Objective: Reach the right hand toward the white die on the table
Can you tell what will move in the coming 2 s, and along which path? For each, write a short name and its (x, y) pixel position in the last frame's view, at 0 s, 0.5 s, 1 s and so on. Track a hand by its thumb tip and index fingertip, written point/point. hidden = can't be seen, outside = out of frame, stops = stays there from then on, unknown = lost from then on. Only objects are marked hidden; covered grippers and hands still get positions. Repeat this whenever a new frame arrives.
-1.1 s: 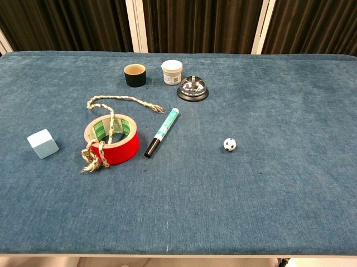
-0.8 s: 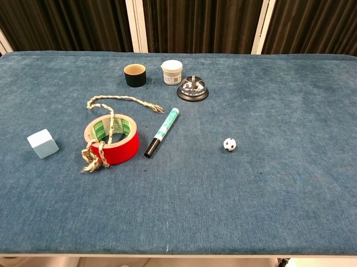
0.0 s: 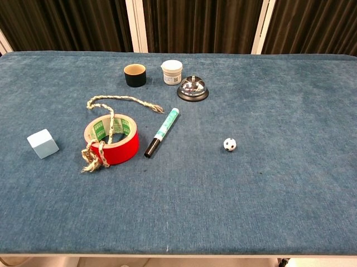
small white ball with black spots: (230, 145) (230, 145) (230, 145) (229, 143) (229, 137)
robot hand: outside (300, 142)/(282, 112) (243, 151)/(229, 128) (232, 149)/(226, 135) (229, 143)/(226, 131)

